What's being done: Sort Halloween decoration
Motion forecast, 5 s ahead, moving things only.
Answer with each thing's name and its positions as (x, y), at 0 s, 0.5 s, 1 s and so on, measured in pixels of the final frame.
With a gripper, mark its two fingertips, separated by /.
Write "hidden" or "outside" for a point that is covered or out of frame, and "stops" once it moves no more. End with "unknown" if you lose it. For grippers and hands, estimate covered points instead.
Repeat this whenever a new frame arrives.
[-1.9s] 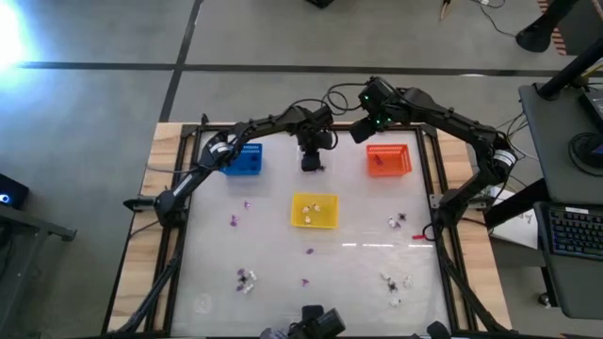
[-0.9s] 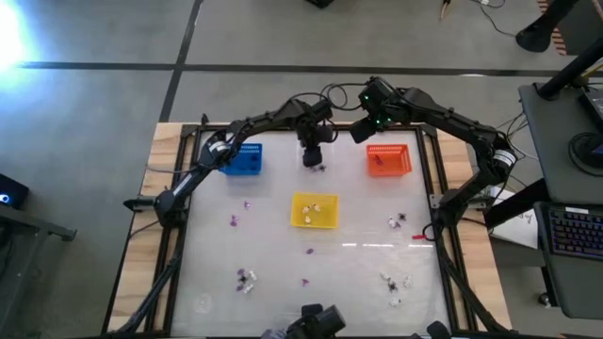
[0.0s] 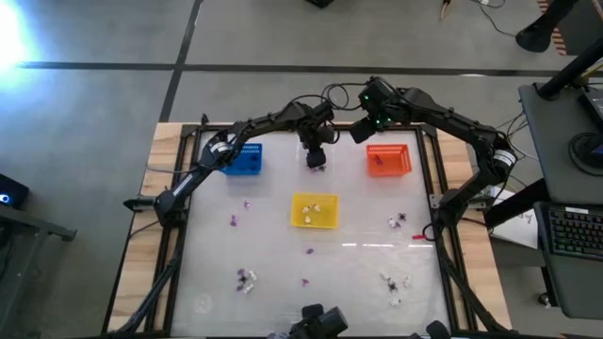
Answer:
robot's left gripper: (319, 154)/(320, 159) (319, 155)/(320, 159) (319, 155)/(319, 159) (319, 156)/(320, 159) (320, 155)/(320, 157) (319, 146)/(319, 148) (304, 139)/(303, 141) (301, 148)/(301, 150) (306, 147)/(304, 149) (312, 145)/(309, 150) (308, 154)/(304, 158)

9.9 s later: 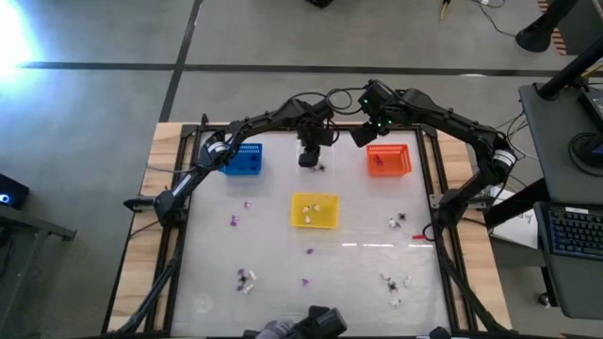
robot's left gripper: (318, 155)/(318, 155) (309, 152)/(309, 152) (304, 140)/(304, 140) (310, 133)/(310, 134) (310, 136)/(308, 141) (314, 146)/(312, 150) (312, 151)/(310, 154) (315, 151)/(312, 153) (309, 142)/(307, 145) (294, 130)/(294, 132) (277, 119)/(277, 122)
robot's right gripper: (367, 133)/(374, 130) (367, 134)/(373, 129) (368, 134)/(373, 129) (367, 134)/(373, 129) (367, 134)/(373, 129) (367, 134)/(373, 128) (367, 134)/(373, 128) (367, 134)/(373, 128) (365, 132)/(371, 127) (349, 145)/(352, 140) (334, 148)/(336, 142)

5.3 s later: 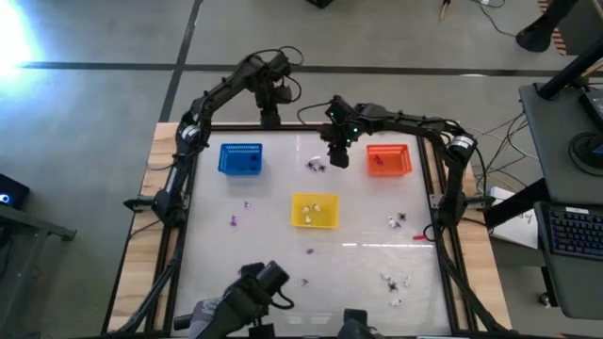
white bone decoration: (316, 158) (316, 158) (316, 158) (316, 158) (317, 157) (322, 151) hidden hidden hidden (321, 214) (321, 214)
robot's right gripper: (328, 153)/(329, 147) (320, 156)/(320, 149) (318, 159)/(318, 153) (318, 160)/(319, 155) (318, 156)/(318, 156) (325, 159)/(325, 159) (319, 189)/(319, 189) (319, 206)/(319, 206) (314, 210)/(316, 206) (315, 196)/(319, 190) (330, 171)/(334, 165)

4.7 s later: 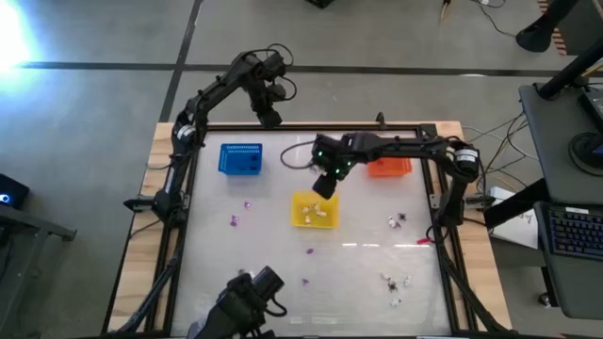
robot's left gripper: (266, 120)/(267, 122) (273, 125)/(274, 127) (262, 142)/(263, 144) (237, 186)/(237, 188) (234, 222)/(234, 224) (235, 250)/(235, 253) (242, 265)/(242, 267) (241, 269)/(242, 271) (241, 273)/(241, 275) (240, 276)/(240, 276) (238, 270)/(238, 270)
robot's right gripper: (322, 185)/(326, 178) (337, 165)/(340, 159) (350, 156)/(354, 151) (349, 156)/(355, 151) (353, 158)/(359, 154) stops

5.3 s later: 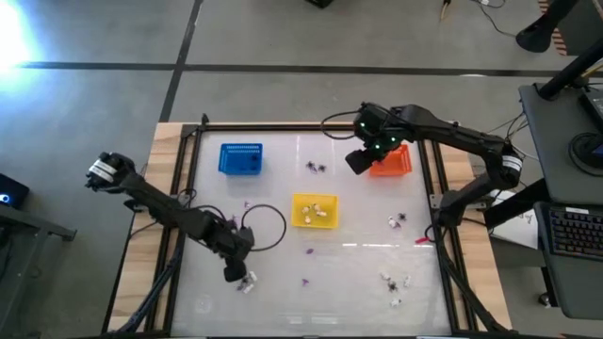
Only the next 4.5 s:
robot's left gripper: (243, 260)/(243, 260) (268, 224)/(268, 224) (278, 204)/(278, 204) (297, 180)/(297, 180) (313, 165)/(313, 165) (330, 147)/(330, 147) (339, 142)/(339, 142) (344, 139)/(344, 139) (354, 140)/(354, 140) (358, 137)/(358, 137)
robot's right gripper: (357, 165)/(363, 161) (352, 181)/(358, 176) (350, 189)/(356, 183) (352, 184)/(359, 179) (354, 183)/(361, 178) (359, 175)/(366, 170) (374, 162)/(382, 158) (374, 167)/(383, 164) (371, 168)/(380, 165) (369, 165)/(378, 162)

